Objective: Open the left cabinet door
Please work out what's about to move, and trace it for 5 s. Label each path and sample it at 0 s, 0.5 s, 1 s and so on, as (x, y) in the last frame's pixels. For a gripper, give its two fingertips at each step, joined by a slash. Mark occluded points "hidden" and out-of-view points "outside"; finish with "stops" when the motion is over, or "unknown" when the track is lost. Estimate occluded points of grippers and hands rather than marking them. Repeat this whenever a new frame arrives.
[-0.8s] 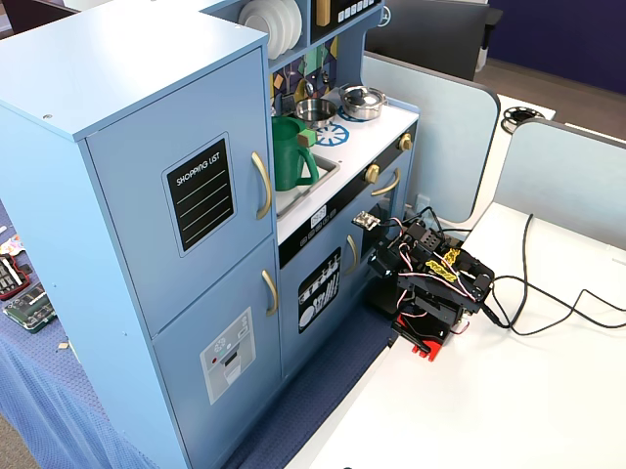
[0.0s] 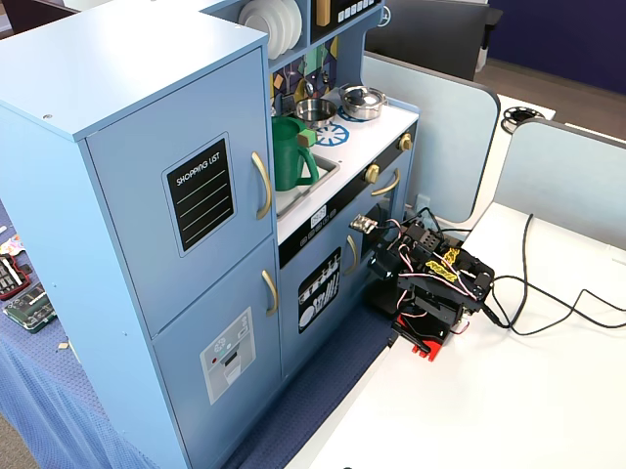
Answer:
blue cabinet door with shopping list: (192, 186) (192, 186) (192, 186) (192, 186) (200, 191) (211, 197) (209, 195) (212, 199) (226, 212) (228, 217) (228, 217)
black robot gripper: (366, 283)/(369, 286) (333, 251)/(334, 256) (303, 203)/(301, 222) (277, 189)/(275, 211) (273, 196)/(276, 221) (289, 210)/(296, 238) (311, 200)/(312, 223) (295, 207)/(297, 232) (302, 239)/(309, 263) (309, 238)/(313, 255) (343, 269)/(346, 274)

